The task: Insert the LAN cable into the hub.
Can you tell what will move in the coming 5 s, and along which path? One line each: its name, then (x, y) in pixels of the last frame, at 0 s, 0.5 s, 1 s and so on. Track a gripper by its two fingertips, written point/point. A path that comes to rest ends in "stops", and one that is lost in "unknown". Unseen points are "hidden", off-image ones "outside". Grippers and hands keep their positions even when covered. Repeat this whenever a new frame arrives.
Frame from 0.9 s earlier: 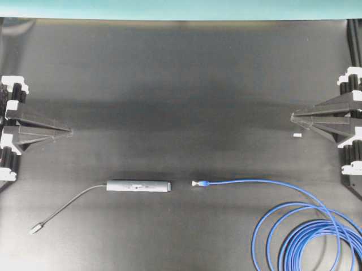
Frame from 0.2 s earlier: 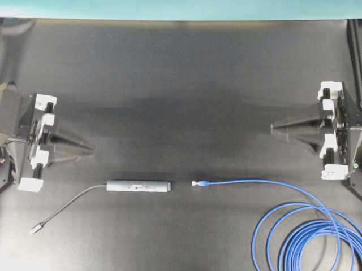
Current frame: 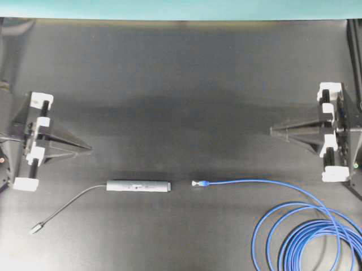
silver USB hub: (137, 186) (137, 186) (137, 186) (137, 186) (137, 186) (137, 185) (134, 180) (131, 175) (130, 177) (130, 180) (130, 182)
robot's left gripper: (98, 145)/(97, 149) (103, 149)/(102, 153) (111, 143)/(106, 174) (119, 161)/(116, 185) (138, 171)/(135, 194) (137, 179)/(136, 194) (144, 175)/(143, 188) (138, 164)/(137, 178) (137, 171)/(136, 185) stops
robot's right gripper: (273, 132)/(273, 127) (278, 129)/(278, 124) (290, 124)/(290, 119) (290, 124)/(290, 119) (291, 126)/(290, 121) (293, 126)/(293, 121) (278, 146)/(278, 141) (243, 176)/(245, 149) (209, 190)/(209, 161) (205, 198)/(204, 171) (208, 188)/(208, 180)

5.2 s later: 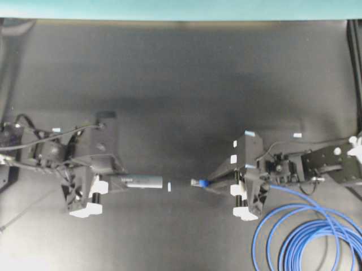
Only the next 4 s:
silver USB hub: (130, 181) (138, 181) (139, 179) (142, 180) (145, 182) hidden hidden (153, 186) (144, 190)
robot's left gripper: (137, 171)/(136, 186) (146, 172)/(144, 188) (148, 170)/(147, 185) (152, 171)/(150, 186) (157, 174)/(155, 189) (164, 176)/(161, 191) (170, 178)/(167, 193) (165, 181)/(161, 196) (155, 182)/(153, 197)
robot's right gripper: (204, 187)/(204, 179) (186, 187)/(187, 178) (183, 188)/(184, 180) (183, 191)/(184, 182) (184, 191)/(184, 182) (183, 190)/(184, 182) (182, 190)/(183, 181) (189, 190)/(189, 180) (214, 208)/(212, 170)

